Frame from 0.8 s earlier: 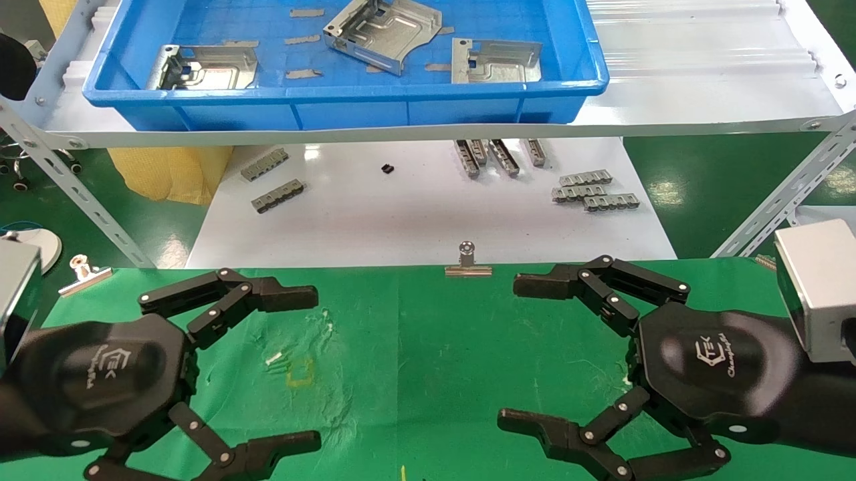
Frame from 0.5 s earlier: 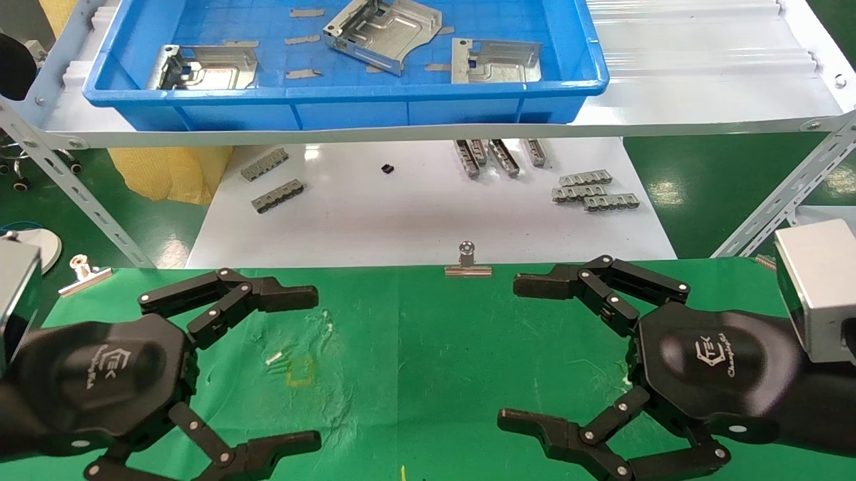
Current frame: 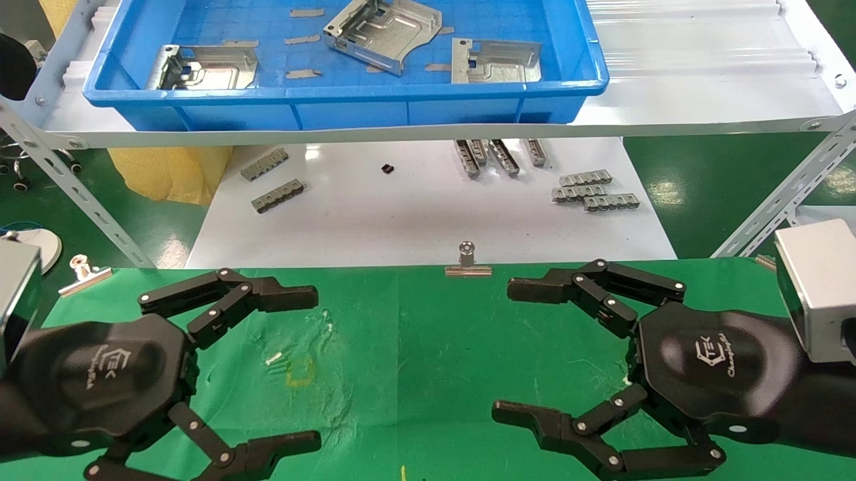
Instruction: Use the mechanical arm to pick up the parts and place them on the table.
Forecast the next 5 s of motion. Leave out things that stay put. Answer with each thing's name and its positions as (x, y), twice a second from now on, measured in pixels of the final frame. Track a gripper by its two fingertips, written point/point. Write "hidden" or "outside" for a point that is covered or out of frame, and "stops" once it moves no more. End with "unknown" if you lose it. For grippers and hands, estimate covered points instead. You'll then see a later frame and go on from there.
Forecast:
silver metal bracket: (384, 32) (384, 32) (384, 32) (384, 32) (384, 32) (384, 32) (384, 32) (385, 30) (384, 17) (383, 4) (343, 128)
robot's left gripper: (315, 424)/(313, 308) (315, 424)/(313, 308) (315, 425)/(313, 309) (318, 300)/(305, 204) (342, 20)/outside outside (372, 22)/outside (366, 18)/(340, 5) (361, 5)/(352, 0) outside (332, 47)/(328, 38)
robot's right gripper: (546, 396)/(550, 300) (536, 377)/(539, 312) (529, 354)/(531, 331) (529, 345)/(529, 339) (529, 344)/(529, 339) (529, 344)/(529, 339) (529, 351)/(530, 333) (534, 372)/(537, 316) (545, 394)/(548, 301) (550, 401)/(553, 298) (550, 401)/(553, 297)

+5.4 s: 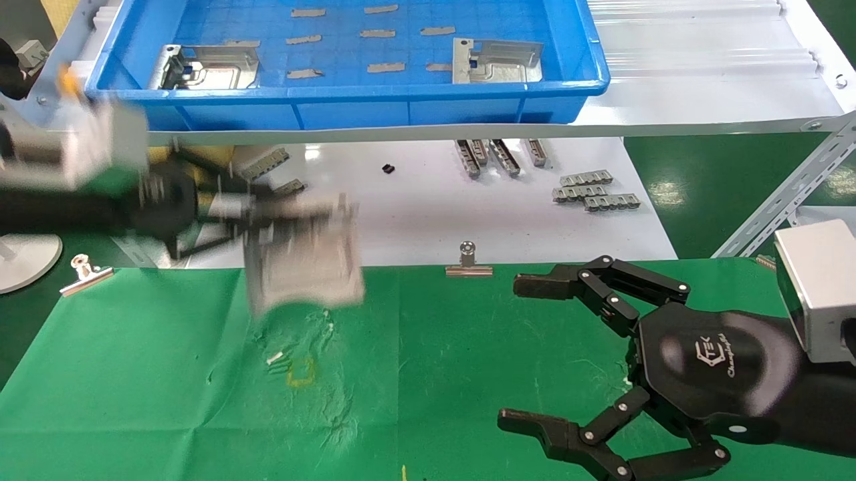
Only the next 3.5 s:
silver metal bracket: (304, 255) (296, 366) (306, 375) stops
robot's left gripper: (304, 221)/(303, 211) (299, 340)/(300, 331) (303, 334)/(304, 322) (294, 322)/(291, 296) (288, 321)/(276, 278) (298, 318)/(283, 264) (309, 311)/(292, 252) (313, 324)/(298, 252)

